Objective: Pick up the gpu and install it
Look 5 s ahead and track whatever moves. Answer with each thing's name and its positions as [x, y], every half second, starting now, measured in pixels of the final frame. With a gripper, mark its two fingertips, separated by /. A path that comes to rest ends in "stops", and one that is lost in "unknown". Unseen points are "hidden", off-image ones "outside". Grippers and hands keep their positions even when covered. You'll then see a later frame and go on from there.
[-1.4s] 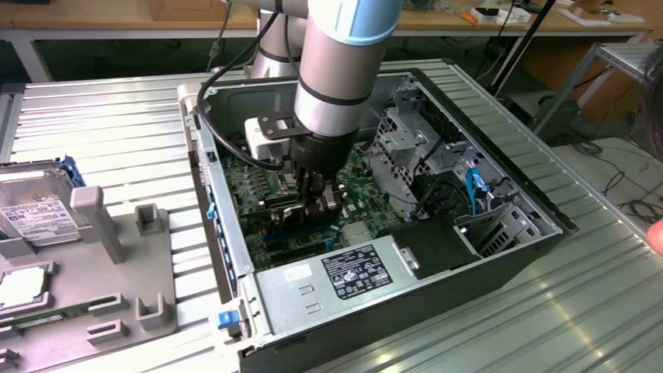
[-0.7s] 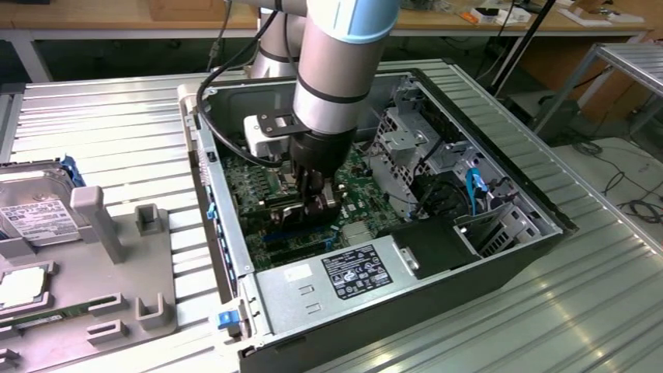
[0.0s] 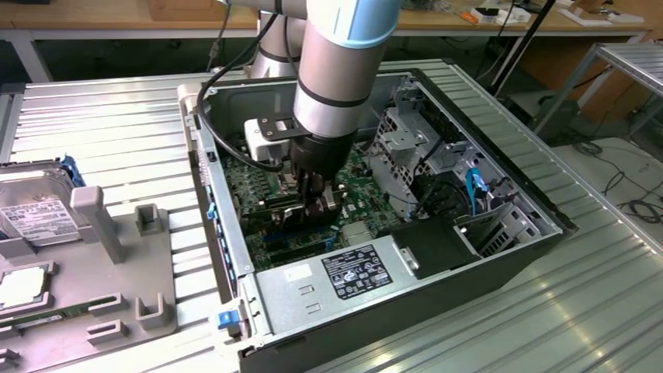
gripper: [301, 206]/[305, 215] [300, 207]/[304, 216] [298, 207]/[301, 217] [298, 208]/[301, 217] [297, 208]/[301, 217] [296, 205]/[302, 220] [296, 203]/[303, 219] [298, 192]/[304, 209] [298, 189]/[305, 206] [300, 195]/[302, 200] [301, 197]/[301, 198]

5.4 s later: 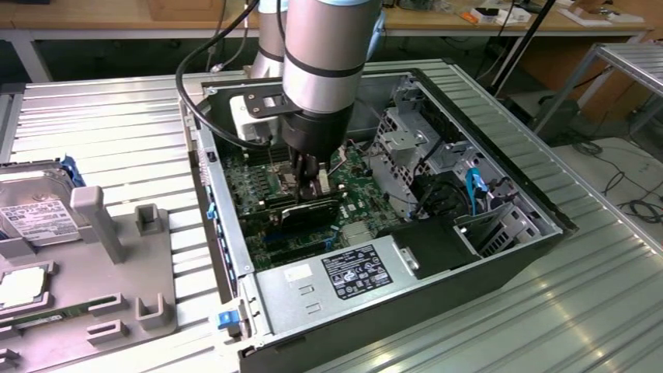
gripper: [301, 197]/[301, 198] [299, 198]/[299, 198] [294, 198]/[294, 198] [286, 197]/[286, 197] [283, 196]/[284, 197] [279, 194]/[280, 194] [272, 191]/[272, 191] [263, 191]/[263, 191] [257, 191]/[257, 192] stops

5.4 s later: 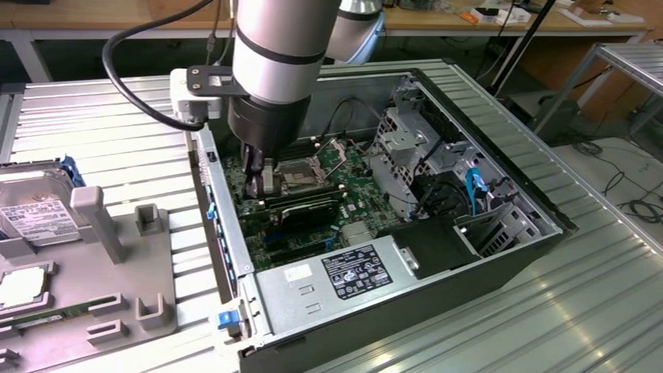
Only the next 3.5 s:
gripper: [250, 194]/[250, 194] [247, 195]/[247, 195] [240, 197]/[240, 198] [237, 197]/[237, 197] [233, 197]/[233, 197] stops

